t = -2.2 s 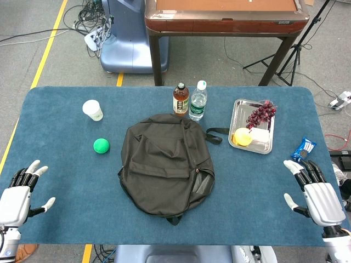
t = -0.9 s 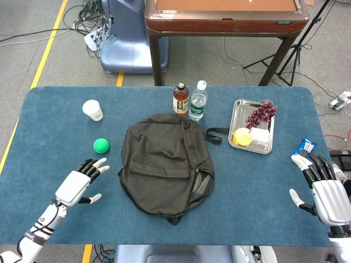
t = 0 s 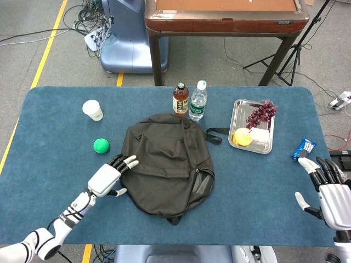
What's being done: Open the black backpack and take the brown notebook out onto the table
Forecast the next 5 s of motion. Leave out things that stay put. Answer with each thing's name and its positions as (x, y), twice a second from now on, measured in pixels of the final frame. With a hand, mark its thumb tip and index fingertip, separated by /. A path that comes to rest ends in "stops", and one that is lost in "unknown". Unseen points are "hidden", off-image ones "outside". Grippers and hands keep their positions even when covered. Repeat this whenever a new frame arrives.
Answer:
left robot hand: (126, 190)/(138, 162) (134, 188)/(145, 161) (133, 186)/(143, 165) (130, 187)/(141, 167) (138, 182)/(146, 172) (138, 170)/(144, 166) (135, 154)/(139, 148) (132, 142)/(135, 135) (128, 135)/(130, 128) (126, 134)/(129, 129) (126, 135)/(131, 132)
right robot hand: (297, 193)/(299, 159) (300, 194)/(301, 160) (300, 195)/(304, 161) (301, 195)/(303, 161) (303, 196)/(307, 162) (294, 197)/(294, 164) (268, 203)/(259, 171) (240, 208)/(224, 180) (214, 209)/(193, 185) (192, 201)/(173, 180) (182, 194)/(164, 174)

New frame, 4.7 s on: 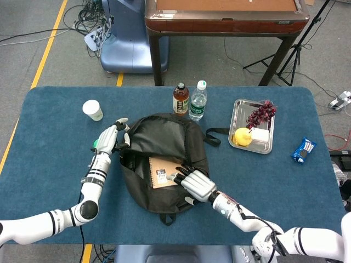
brown spiral notebook: (168, 166) (168, 166) (168, 166) (168, 166) (168, 166) (168, 164) (167, 162) (166, 160) (165, 158) (165, 157) (171, 168)
right robot hand: (186, 198)/(167, 177) (178, 191)/(162, 171) (177, 188)/(160, 169) (175, 187)/(158, 168) (175, 186)/(158, 166) (174, 184)/(159, 164) (172, 182)/(157, 162) (170, 179)/(157, 162) (168, 175)/(159, 163) (166, 172)/(160, 164) (172, 173)/(167, 165)

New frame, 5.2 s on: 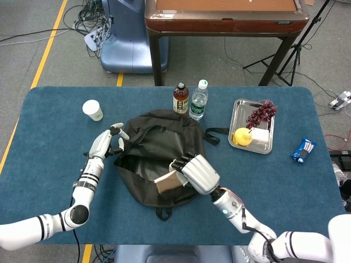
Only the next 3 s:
brown spiral notebook: (175, 175) (216, 180) (231, 181) (224, 178) (212, 172) (203, 167) (203, 167)
left robot hand: (121, 139)/(128, 138) (121, 148)/(128, 145) (125, 158)/(132, 150) (122, 158)/(126, 142) (113, 152)/(114, 133) (98, 154)/(96, 130) (84, 161)/(82, 130)
right robot hand: (177, 173)/(171, 167) (217, 166)/(209, 159) (230, 162)/(222, 155) (222, 160)/(214, 153) (212, 155)/(203, 139) (221, 152)/(212, 121) (240, 155)/(232, 122)

